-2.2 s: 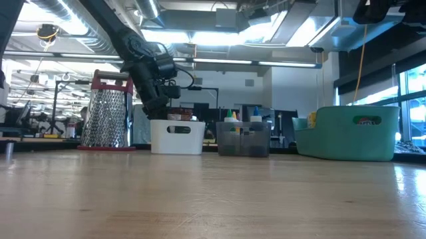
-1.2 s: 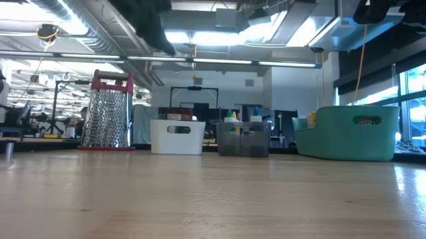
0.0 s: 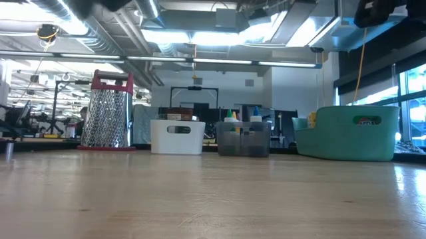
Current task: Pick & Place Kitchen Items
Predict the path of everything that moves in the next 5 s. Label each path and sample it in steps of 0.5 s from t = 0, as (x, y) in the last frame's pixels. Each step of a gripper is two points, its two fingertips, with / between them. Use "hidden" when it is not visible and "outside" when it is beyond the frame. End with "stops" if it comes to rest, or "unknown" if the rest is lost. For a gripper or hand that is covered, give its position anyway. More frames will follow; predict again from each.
red squeeze bottle: hidden hidden hidden hidden hidden hidden hidden hidden (57, 44) (217, 54) (228, 80)
robot's left gripper: (84, 13)/outside (67, 28)/outside (89, 32)/outside (65, 20)/outside outside (23, 25)/outside (11, 98)/outside outside (73, 63)/(14, 47) (218, 61)/(213, 58) (230, 84)/(234, 83)

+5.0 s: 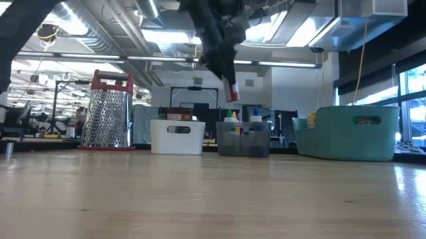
red squeeze bottle: (228, 80) (231, 99) (228, 119) (225, 128) (223, 129) (224, 131) stops
robot's left gripper: (230, 84)/(234, 83) (231, 101)/(235, 101) (229, 112)/(234, 113) (223, 119)/(228, 118) (221, 122)/(228, 121) (224, 124)/(233, 123) (222, 135)/(231, 134) (221, 135)/(233, 134) (222, 124)/(234, 122) (198, 91)/(207, 90) (205, 72)/(213, 68)

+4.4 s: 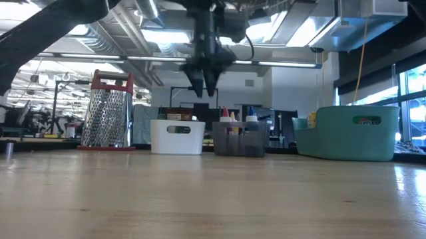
robot's left gripper: (200, 99)/(210, 98) (204, 74)/(212, 69) (207, 68)/(213, 66) (204, 69)/(214, 67) (207, 56)/(215, 40) outside outside outside outside outside outside

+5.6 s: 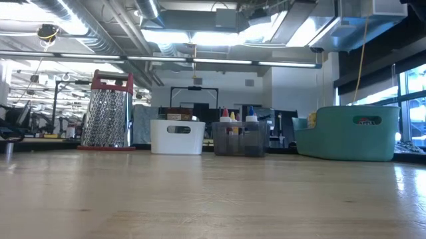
orange Mini Wheats cereal box: hidden hidden hidden hidden hidden hidden hidden (202, 37) (196, 40) (194, 46) (190, 52)
robot's left gripper: outside outside outside outside outside outside (114, 13)/(103, 1) (189, 29)/(185, 22) (192, 27)/(188, 20) (190, 31)/(187, 24) (187, 37)/(183, 32)
robot's right gripper: outside outside outside outside outside outside outside outside/(245, 9) (218, 6)/(219, 20) (230, 19)/(231, 32) (230, 2)/(230, 23)

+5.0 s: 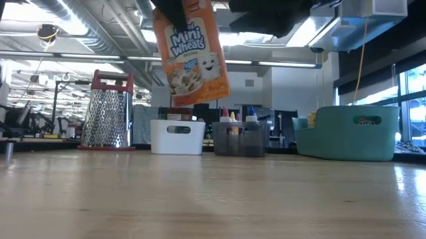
orange Mini Wheats cereal box: (190, 52) (206, 50) (216, 45) (219, 44) (235, 46) (272, 50) (310, 55) (336, 57) (358, 64) (359, 87) (355, 104)
robot's left gripper: (187, 37)/(183, 32) (200, 35)/(198, 30) (211, 29)/(209, 23) (211, 29)/(209, 23) (213, 30)/(210, 20) (205, 18)/(201, 12) (151, 1)/outside (140, 2)/outside (142, 2)/outside (144, 1)/outside (145, 2)/outside
robot's right gripper: (230, 2)/(230, 23) (222, 3)/(224, 23) (224, 8)/(222, 26) (225, 19)/(223, 29) (224, 22)/(224, 28) (225, 26)/(225, 31) (289, 41)/(288, 44) (334, 35)/(337, 37) (355, 52)/(361, 52) (356, 77)/(365, 76) (348, 83)/(357, 83)

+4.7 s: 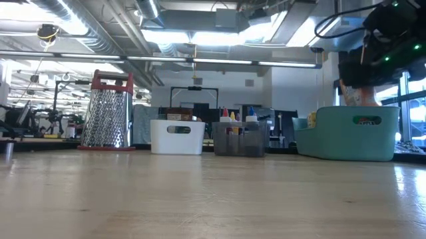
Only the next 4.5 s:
orange Mini Wheats cereal box: (359, 96) (351, 109) (350, 116) hidden hidden hidden hidden hidden hidden hidden
robot's left gripper: (145, 1)/outside (140, 19)/(135, 20) (140, 43)/(134, 47) (140, 44)/(134, 47) (136, 43)/(127, 43) (145, 14)/outside (155, 24)/outside (151, 27)/(123, 0) (150, 26)/outside (150, 25)/outside
robot's right gripper: (356, 83)/(365, 82) (348, 90)/(357, 89) (343, 94)/(356, 93) (334, 84)/(352, 82) (310, 35)/(319, 38) outside outside outside outside outside

